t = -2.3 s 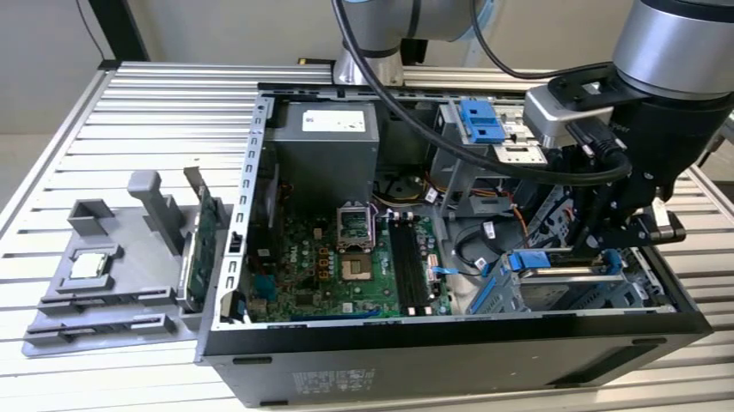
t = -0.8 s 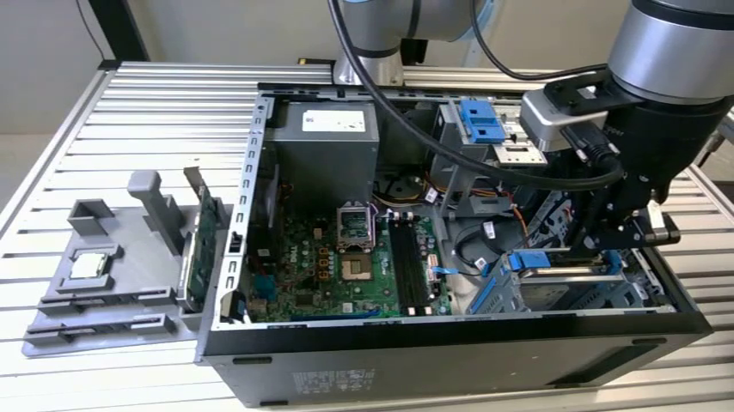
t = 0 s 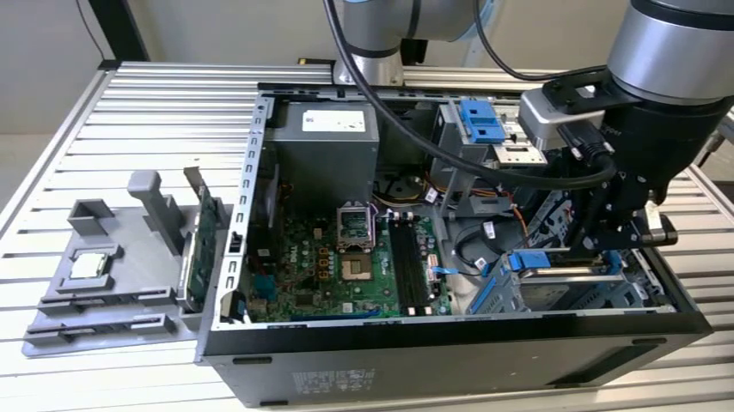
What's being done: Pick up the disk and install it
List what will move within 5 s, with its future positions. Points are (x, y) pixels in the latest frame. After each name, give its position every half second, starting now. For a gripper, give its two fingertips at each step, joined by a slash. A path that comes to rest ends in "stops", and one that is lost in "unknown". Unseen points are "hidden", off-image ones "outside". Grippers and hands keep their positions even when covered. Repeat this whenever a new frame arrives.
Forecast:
gripper: (580, 249)/(580, 249) (578, 249)/(578, 249) (577, 250)/(577, 250) (577, 251)/(577, 251) (578, 250)/(578, 250) (579, 250)/(579, 250) (579, 252)/(579, 252) (578, 255)/(578, 255) (577, 255)/(577, 255) (569, 234)/(591, 271) (564, 214)/(605, 281)

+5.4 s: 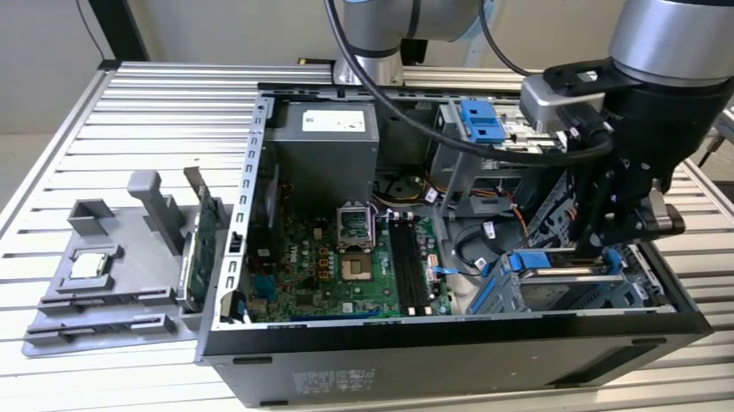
gripper: (572, 203)/(616, 271) (578, 195)/(624, 264) (595, 236)/(595, 236) (593, 234)/(593, 234) (588, 226)/(588, 226) (588, 226)/(588, 226) (589, 226)/(589, 226) (598, 227)/(598, 227) (607, 230)/(607, 230) (607, 234)/(607, 234) (614, 239)/(614, 239)

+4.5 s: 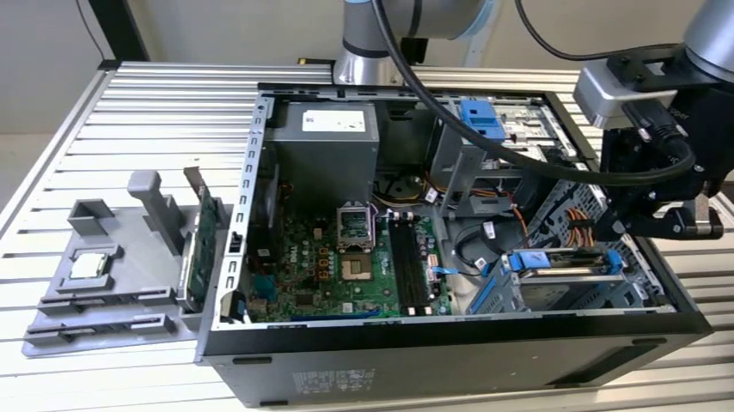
gripper: (607, 234)/(607, 234) (614, 239)/(614, 239) (613, 242)/(613, 242) (605, 247)/(605, 247) (603, 249)/(603, 249) (601, 251)/(601, 251) (598, 254)/(598, 254) (598, 254)/(598, 254) (599, 252)/(599, 252) (611, 240)/(611, 240) (623, 228)/(623, 228)

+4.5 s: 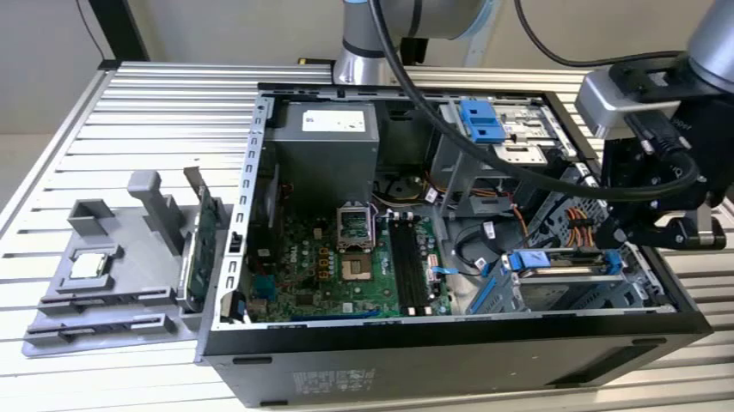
gripper: (611, 240)/(611, 240) (623, 228)/(623, 228) (624, 221)/(624, 221) (612, 215)/(612, 215) (616, 221)/(616, 221) (622, 227)/(622, 227) (630, 236)/(630, 236) (637, 244)/(637, 244) (638, 245)/(638, 245) (605, 203)/(691, 270) (605, 203)/(691, 269)

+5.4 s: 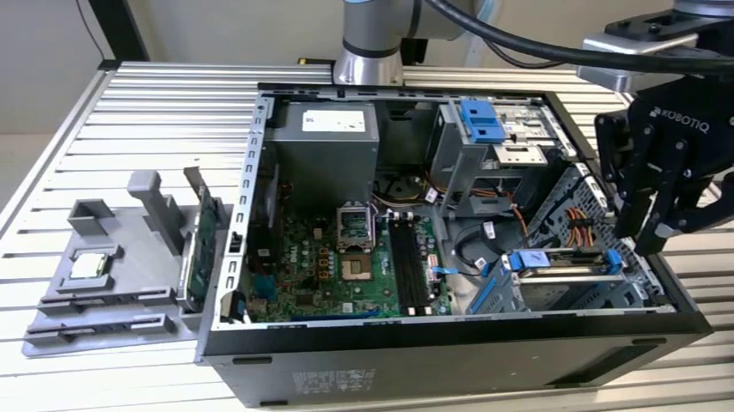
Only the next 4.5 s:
gripper: (605, 203)/(693, 265) (598, 196)/(684, 253) (593, 196)/(680, 251) (589, 194)/(677, 246) (582, 185)/(669, 233) (578, 181)/(664, 226) stops

